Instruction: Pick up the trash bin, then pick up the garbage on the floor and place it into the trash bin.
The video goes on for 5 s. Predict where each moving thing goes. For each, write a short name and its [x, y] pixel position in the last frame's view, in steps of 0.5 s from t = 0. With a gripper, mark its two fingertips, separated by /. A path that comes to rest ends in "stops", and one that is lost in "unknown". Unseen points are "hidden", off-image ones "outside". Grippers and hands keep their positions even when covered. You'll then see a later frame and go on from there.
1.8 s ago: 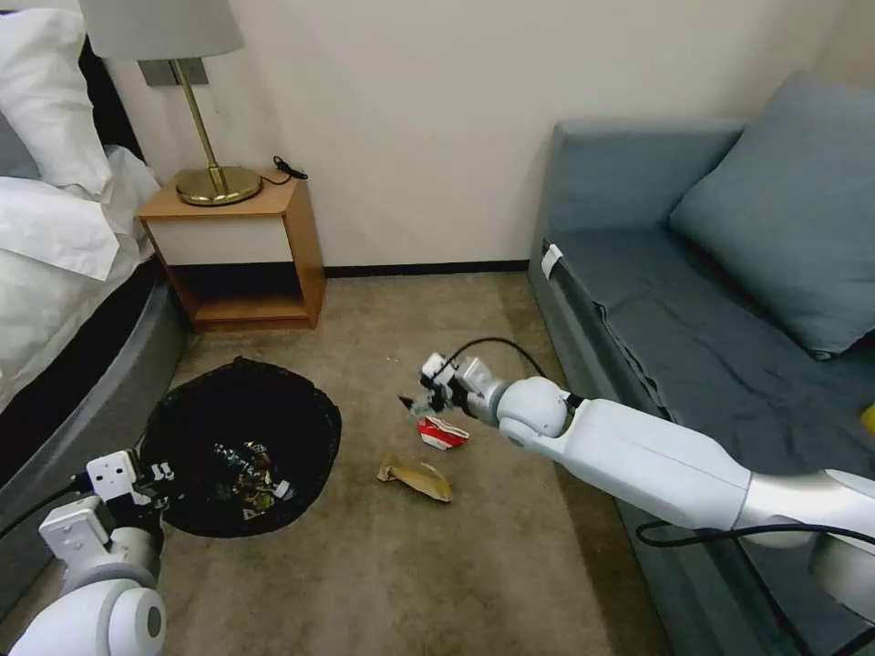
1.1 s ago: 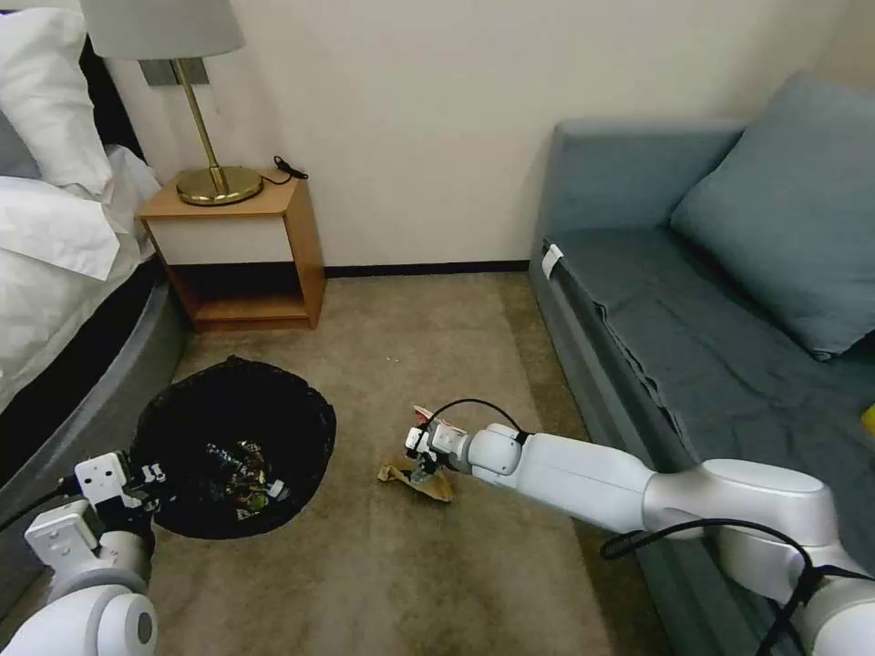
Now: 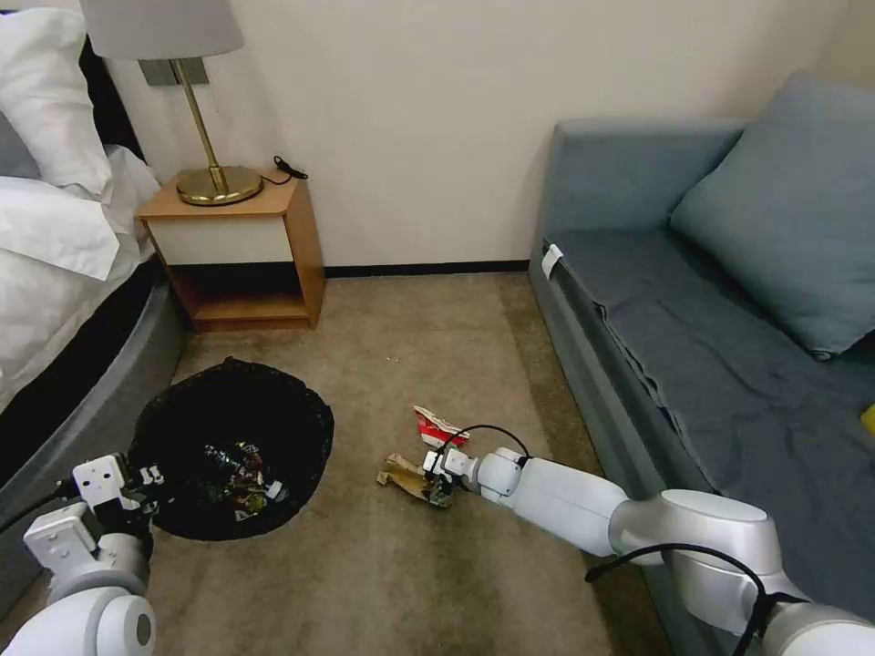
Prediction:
crumpled brown paper: [417, 478] [416, 479] [415, 479] [407, 480] [428, 444] [428, 373] [350, 358] [278, 400] [249, 429] [252, 465] [260, 498]
robot's left gripper: [147, 456]/[149, 456] [148, 455]/[150, 455] [148, 456]/[149, 455] [149, 455]/[151, 454] [150, 454]/[152, 454] [152, 457]/[153, 456] [156, 459]/[158, 459] [165, 455]/[166, 455] stops
robot's right gripper: [439, 453]/[425, 492] [433, 461]/[423, 489] [425, 477]/[423, 482] [418, 483]/[418, 484] [414, 479]/[414, 479] [443, 428]/[443, 428] [398, 351]/[398, 351] [290, 413]/[290, 414] [262, 444]/[262, 444] [276, 425]/[258, 451] [338, 326]/[293, 371]

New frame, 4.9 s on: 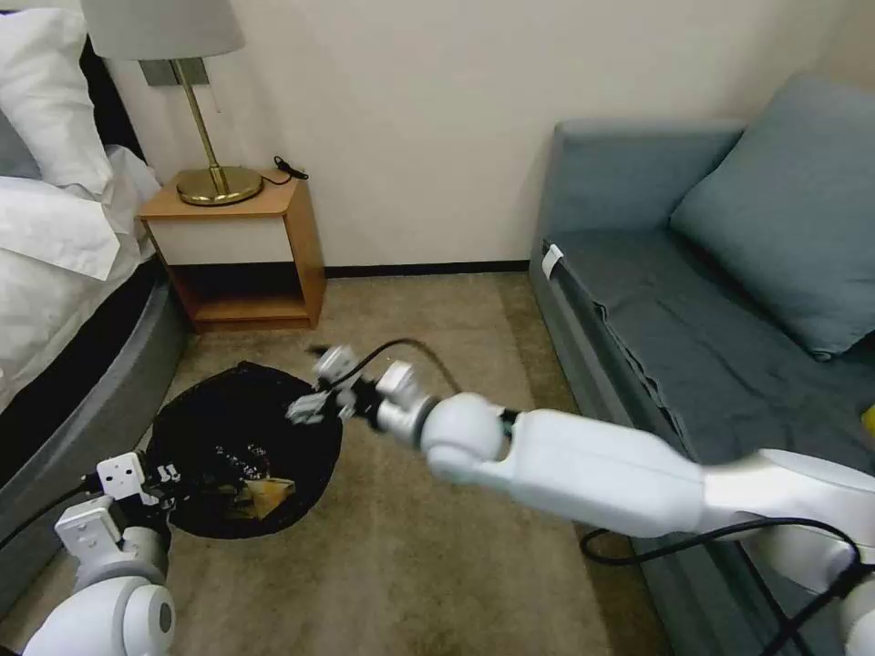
red and white paper package: [440, 429] [440, 429] [440, 429] [440, 429] [440, 429] [439, 438] [441, 452] [442, 473] [442, 498] [442, 507] [442, 508]
robot's right gripper: [317, 347]/[276, 391] [483, 260]/[426, 283] [591, 309]/[524, 316] [562, 369]/[495, 377] [555, 369]/[489, 377] [555, 364]/[489, 374] [552, 367]/[487, 377] [552, 364]/[488, 375] [545, 365]/[482, 377] [491, 342]/[437, 367] [430, 408]/[405, 448]

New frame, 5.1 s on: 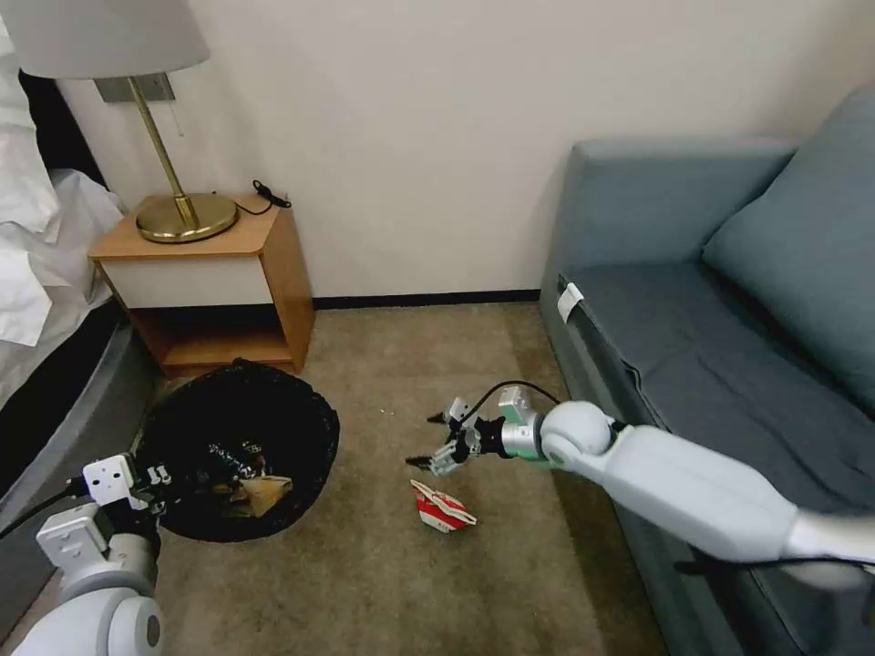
red and white paper package: [442, 508] [442, 508] [442, 508] [442, 508] [444, 505] [448, 502] [448, 503] [458, 465] [431, 392] [330, 372] [246, 437]
robot's left gripper: [154, 455]/[155, 455] [147, 461]/[148, 460] [145, 460]/[147, 460] [147, 460]/[149, 459] [149, 458]/[150, 458] [148, 458]/[149, 458] [150, 458]/[152, 457] [153, 458]/[154, 458] [162, 461]/[163, 460] [169, 461]/[171, 460] [174, 457]/[176, 457]
robot's right gripper: [431, 422]/[410, 463] [448, 465]/[436, 506] [437, 477]/[426, 519] [431, 483]/[420, 526] [441, 474]/[430, 507] [439, 479]/[433, 497] [435, 491]/[435, 492] [448, 455]/[448, 455] [422, 381]/[422, 382] [326, 354]/[326, 354] [239, 420]/[239, 420]

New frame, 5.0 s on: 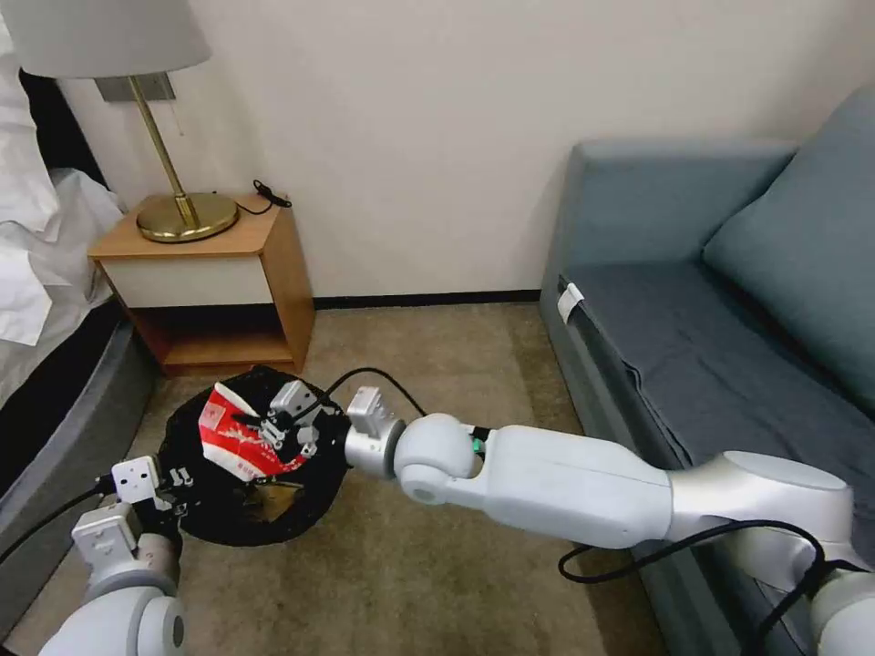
trash bin with black liner: [254, 456] [257, 455] [261, 454] [267, 456] [282, 464] [286, 490] [288, 506] stops
crumpled brown paper: [269, 502] [271, 500] [276, 499] [285, 500] [313, 497] [317, 514] [316, 526] [312, 532] stops
red and white paper package: [246, 437] [263, 449] [278, 457] [289, 460] [317, 464] [317, 492] [316, 510] [314, 517] stops
robot's left gripper: [174, 457]/[176, 457] [183, 454]/[185, 453] [182, 453]/[184, 453] [189, 461]/[190, 461] [207, 482]/[208, 481] [222, 512]/[223, 512] [224, 527]/[225, 526] [226, 530]/[227, 529] [204, 527]/[230, 505] [191, 477]/[250, 455] [206, 449]/[272, 441]
robot's right gripper: [239, 420]/[239, 420] [254, 428]/[254, 428] [264, 415]/[247, 439] [272, 373]/[230, 427] [347, 314]/[302, 363] [379, 322]/[334, 370] [401, 348]/[357, 392] [405, 351]/[360, 395] [405, 353]/[361, 396] [433, 332]/[384, 367] [532, 308]/[471, 328]

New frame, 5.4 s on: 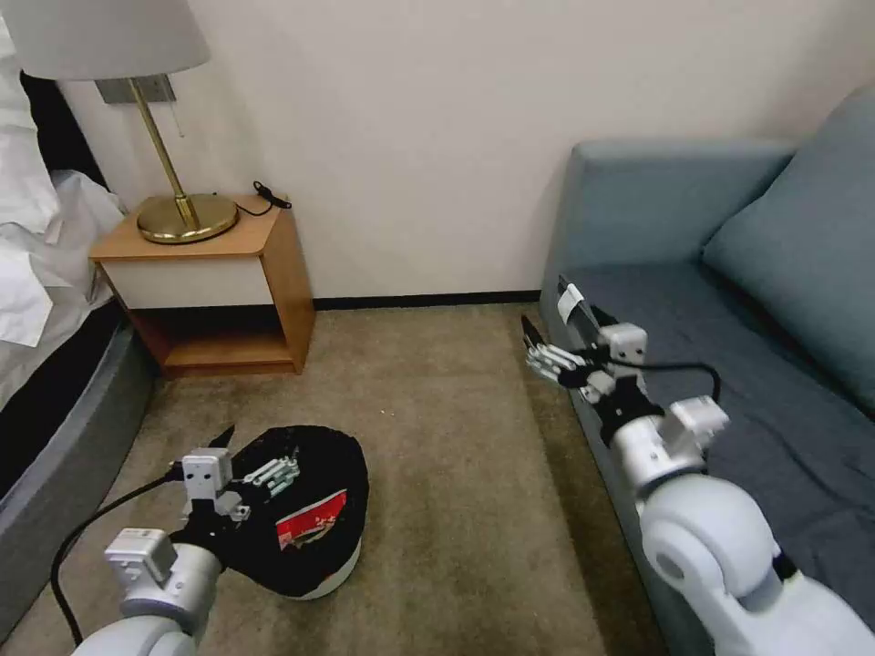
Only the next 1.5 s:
robot's right gripper: [597, 315]/[529, 324] [629, 337]/[554, 338] [646, 364]/[565, 360] [633, 375]/[554, 370]

